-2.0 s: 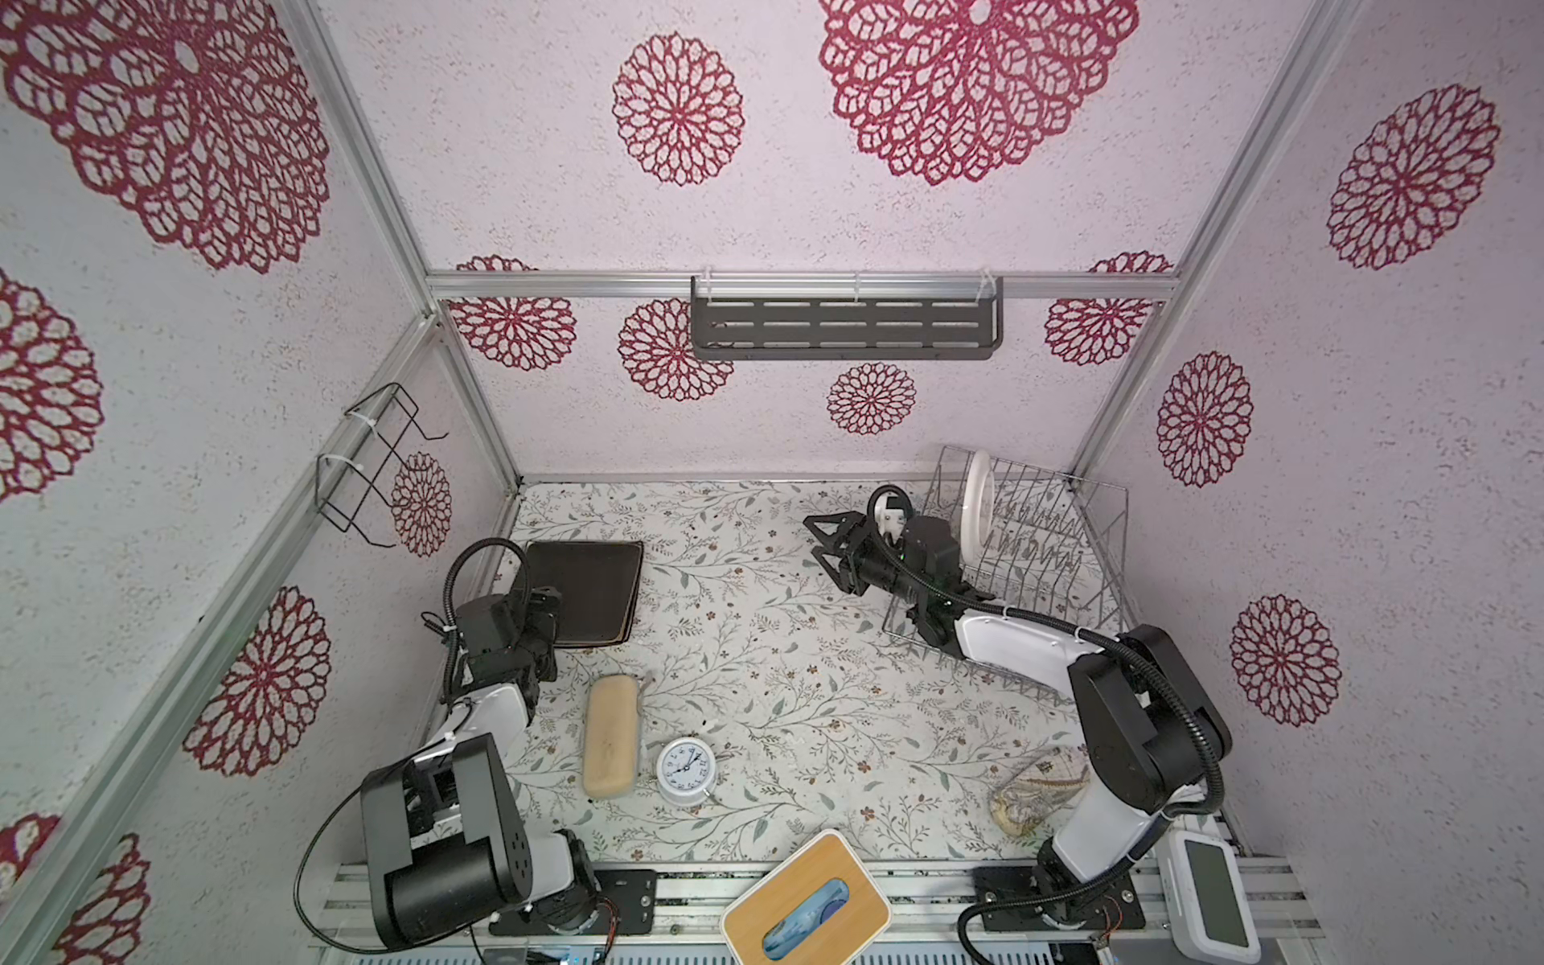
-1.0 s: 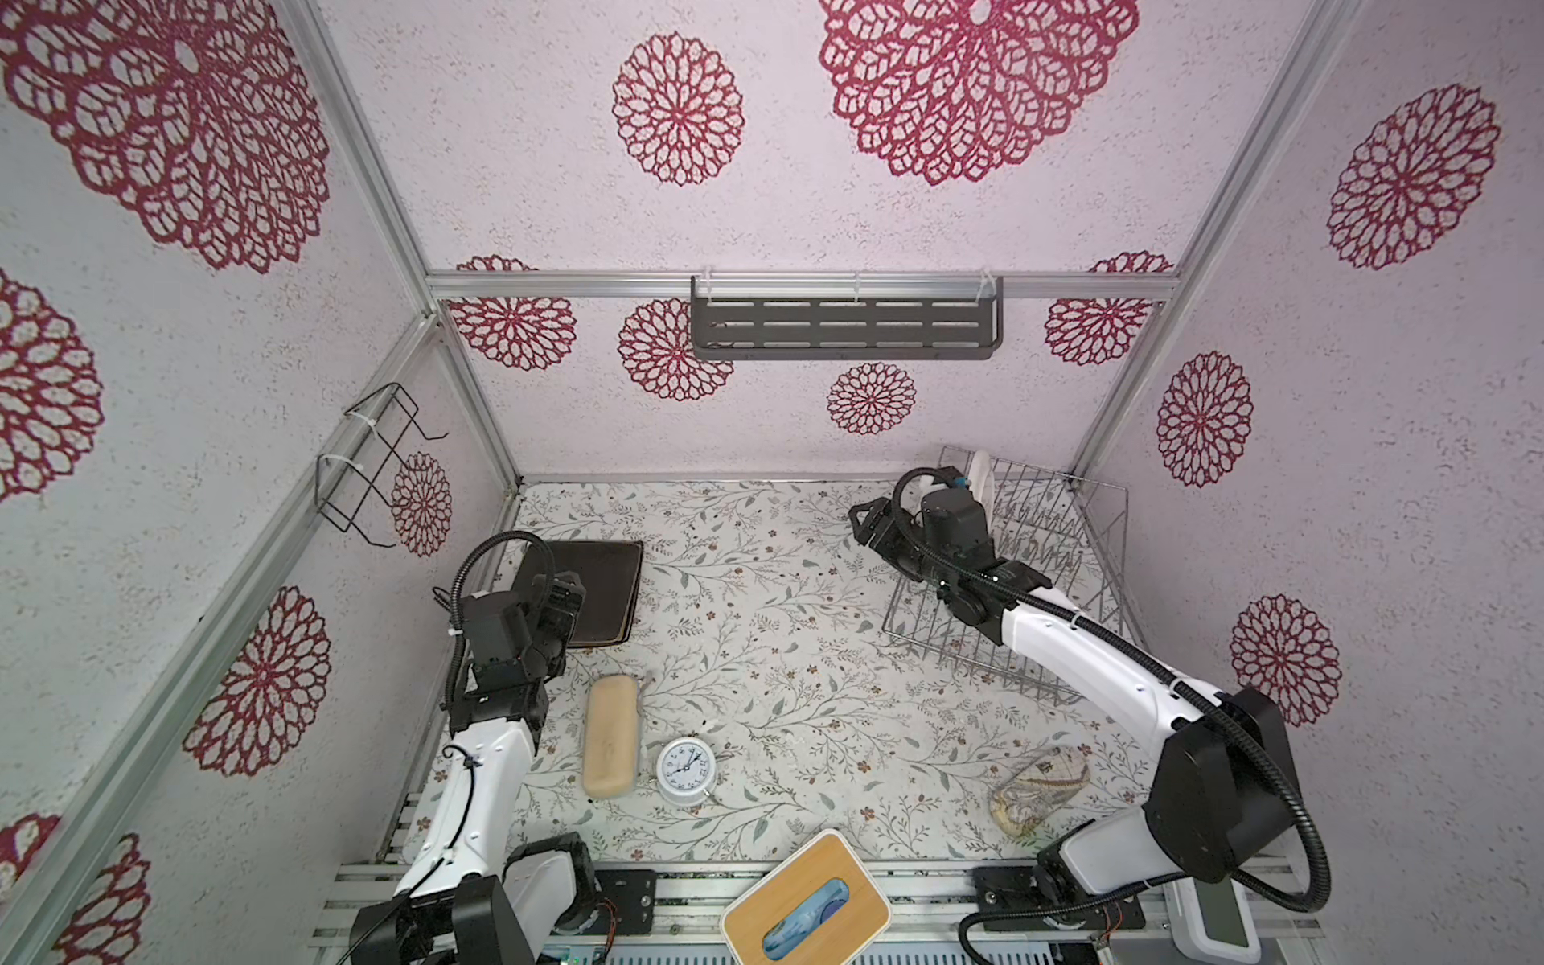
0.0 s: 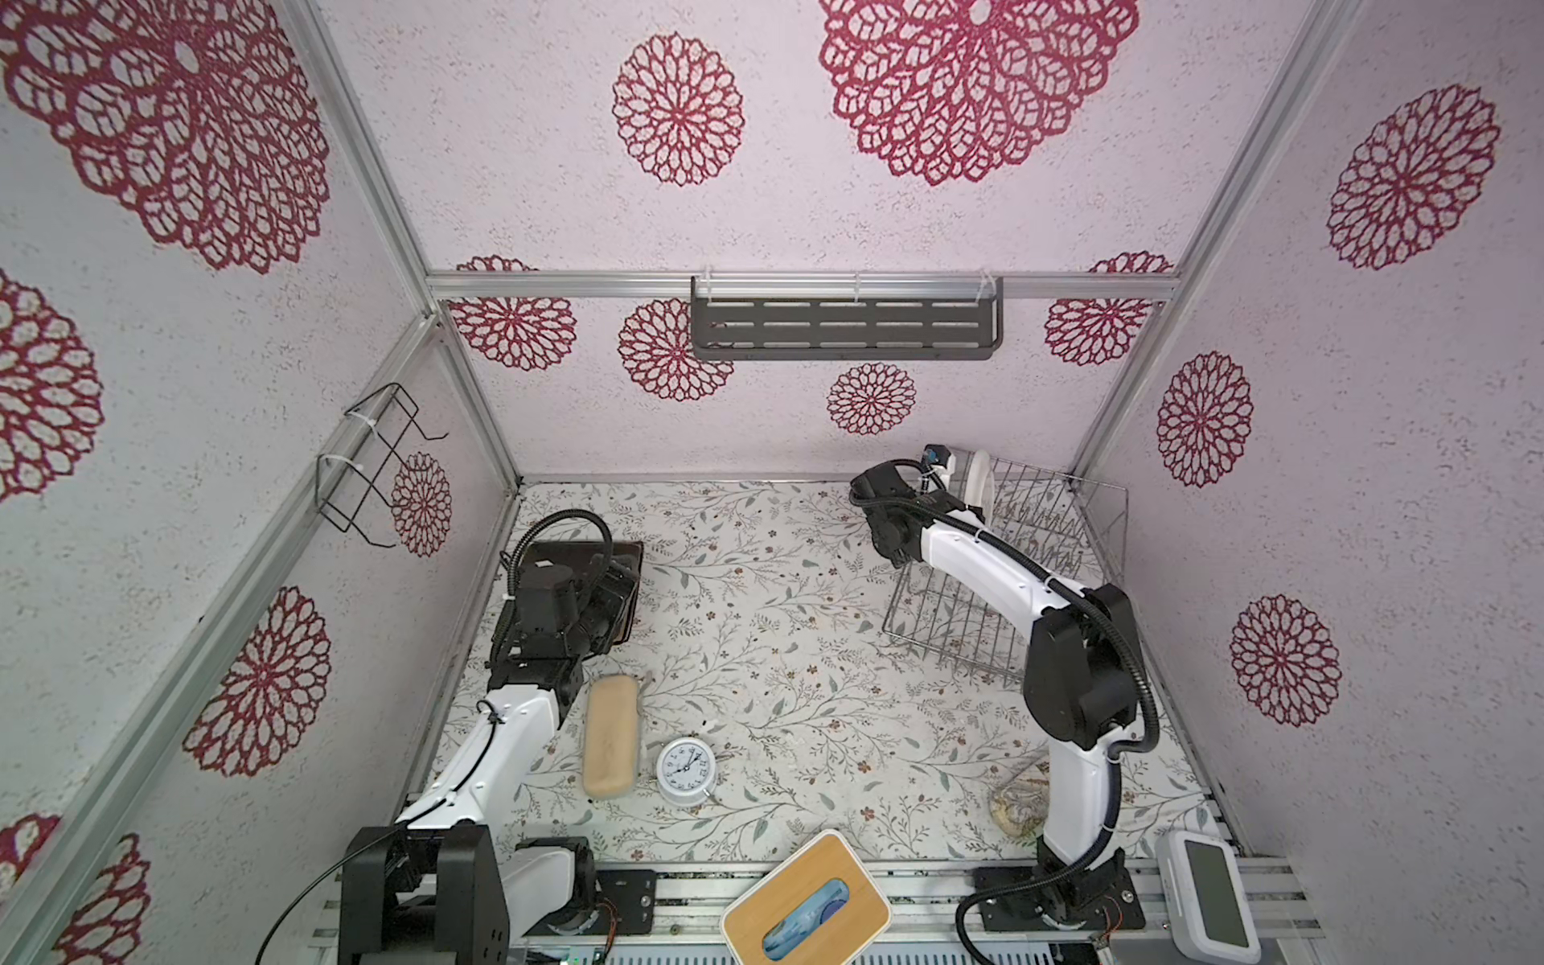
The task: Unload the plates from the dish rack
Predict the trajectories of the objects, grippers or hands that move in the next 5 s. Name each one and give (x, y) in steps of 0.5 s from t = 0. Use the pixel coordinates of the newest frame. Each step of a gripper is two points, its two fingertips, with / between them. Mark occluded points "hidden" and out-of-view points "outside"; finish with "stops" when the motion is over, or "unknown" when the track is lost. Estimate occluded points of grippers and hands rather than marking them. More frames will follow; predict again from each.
robot's right gripper: (929, 513)/(984, 522) (953, 505)/(997, 512) (957, 506)/(987, 511) (963, 509)/(985, 512) (967, 509)/(982, 512) (971, 510)/(982, 511) (979, 509)/(986, 510) (980, 508)/(987, 509) (981, 504)/(987, 505) (985, 496)/(992, 496) (988, 483)/(995, 484)

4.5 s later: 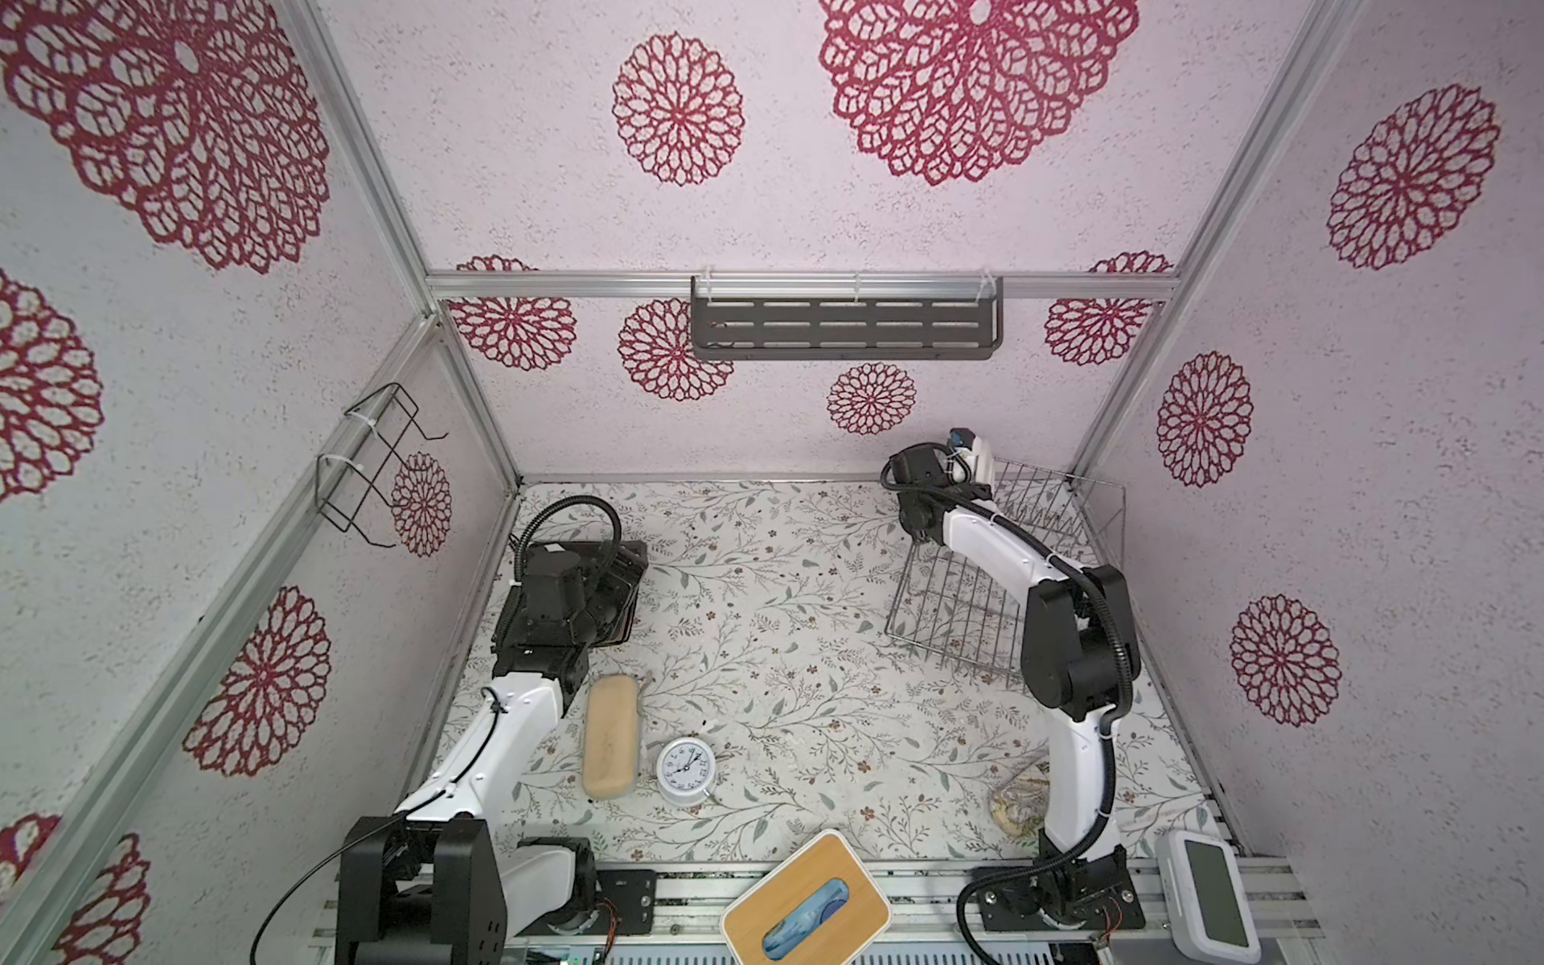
white plate with watermelon pattern: (980, 495) (984, 482) (989, 472) (991, 466) (982, 474) (955, 486) (893, 502) (845, 505) (812, 511) (799, 514) (796, 512)
robot's left gripper: (623, 593)/(644, 545) (625, 594)/(645, 546) (628, 588)/(649, 540) (633, 581)/(655, 534) (641, 579)/(663, 533) (648, 578)/(670, 531) (665, 574)/(687, 529) (713, 553)/(736, 510) (729, 550)/(749, 516) (740, 542)/(750, 525) (745, 531)/(747, 526)
robot's right gripper: (985, 496)/(992, 496) (988, 483)/(995, 484) (990, 471)/(998, 471) (996, 471)/(1005, 472) (1003, 491)/(1012, 494) (982, 501)/(990, 505) (926, 519)/(932, 523) (877, 522)/(881, 526) (854, 528)/(857, 533) (842, 532)/(845, 536) (838, 529)/(841, 534)

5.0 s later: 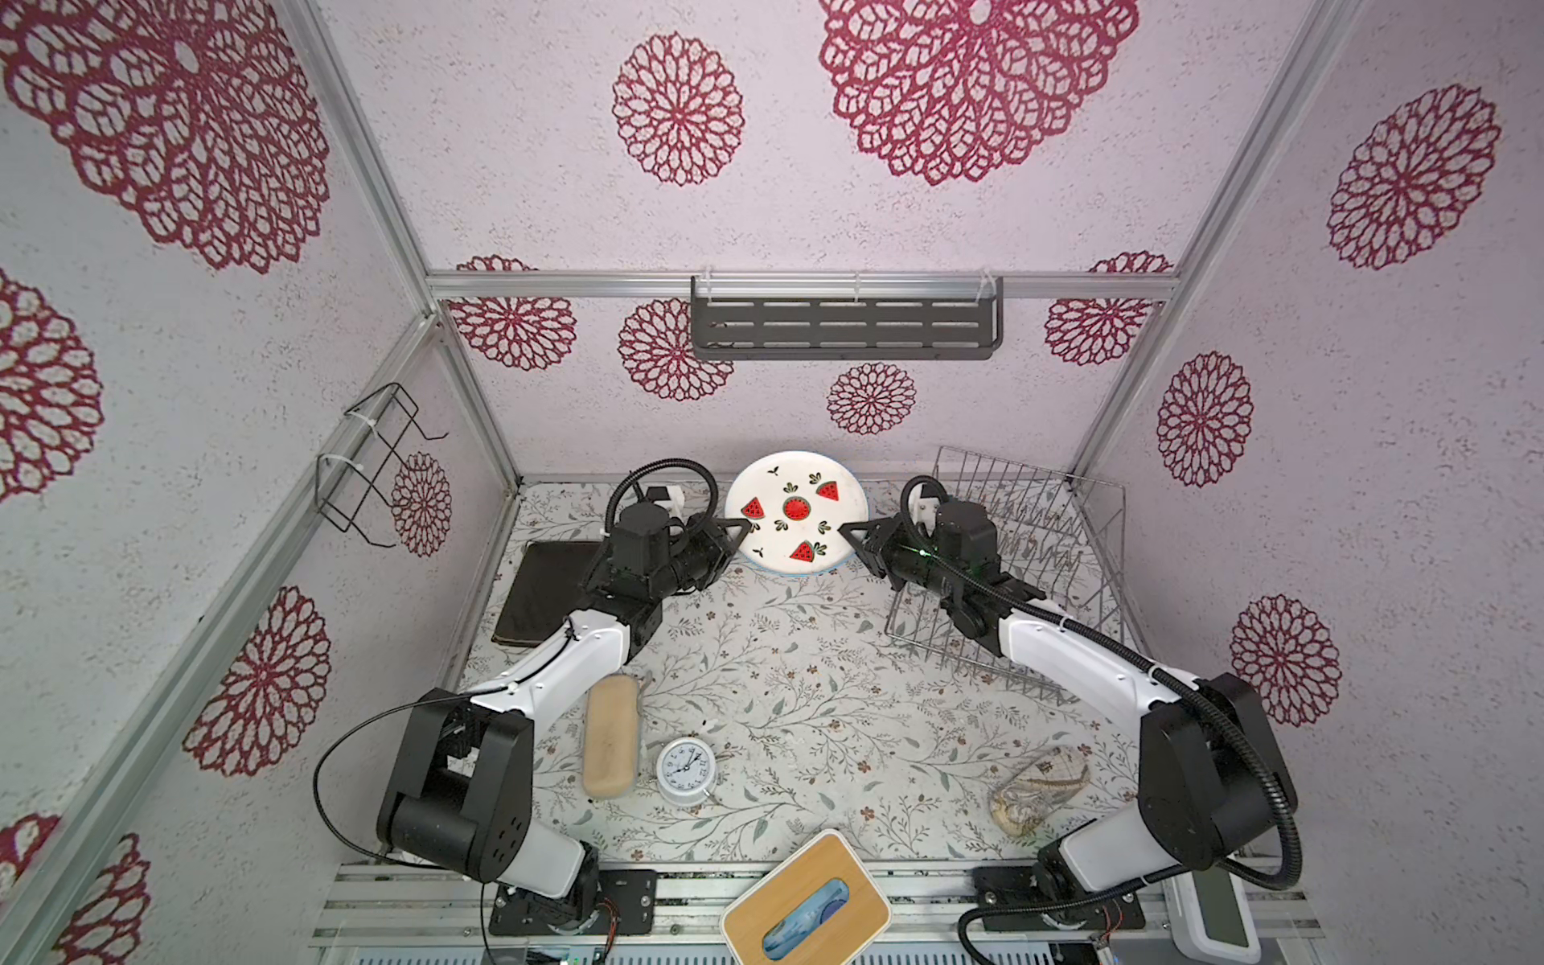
white plate with watermelon pattern: (796, 511) (785, 524) (770, 543) (759, 558) (750, 574) (748, 577) (750, 582) stops
robot's left gripper: (745, 529)/(748, 525) (738, 540)/(740, 535) (719, 566)/(721, 560) (715, 575)/(717, 570) (706, 589)/(709, 583) (707, 589)/(710, 584) (708, 594)/(711, 589) (709, 595)/(713, 588) (706, 597)/(716, 580) (702, 604)/(716, 581) (695, 613)/(712, 586)
robot's right gripper: (839, 529)/(841, 534) (835, 515)/(846, 537) (847, 498)/(860, 525) (851, 499)/(865, 526) (852, 531)/(869, 557) (851, 543)/(868, 569) stops

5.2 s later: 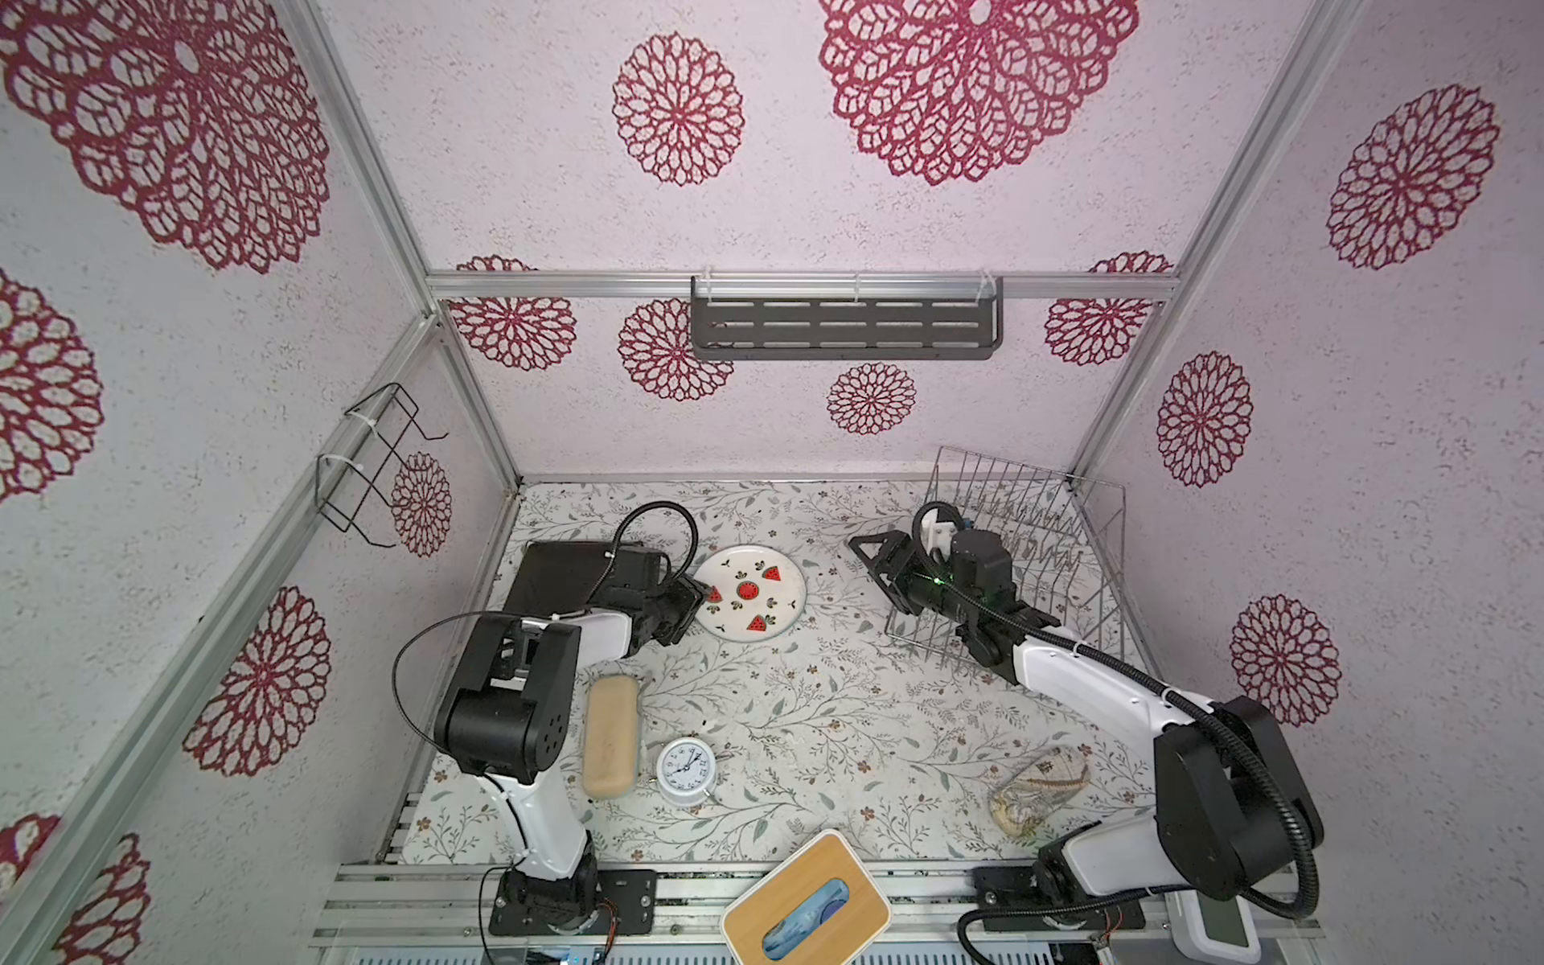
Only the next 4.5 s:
robot's left gripper: (692, 615)/(709, 588) (686, 610)/(705, 582) (660, 585)/(693, 545) (604, 558)/(647, 521) (542, 585)/(600, 556) (531, 601)/(596, 582) (516, 614)/(581, 593) (523, 626)/(585, 606) (520, 611)/(581, 590) (509, 604)/(569, 581)
robot's right gripper: (852, 542)/(870, 569) (853, 542)/(872, 569) (867, 533)/(891, 564) (913, 560)/(952, 583) (962, 592)/(1023, 608) (985, 598)/(1048, 617) (996, 602)/(1060, 621) (1000, 601)/(1064, 618) (1008, 596)/(1074, 612) (1009, 588)/(1074, 601)

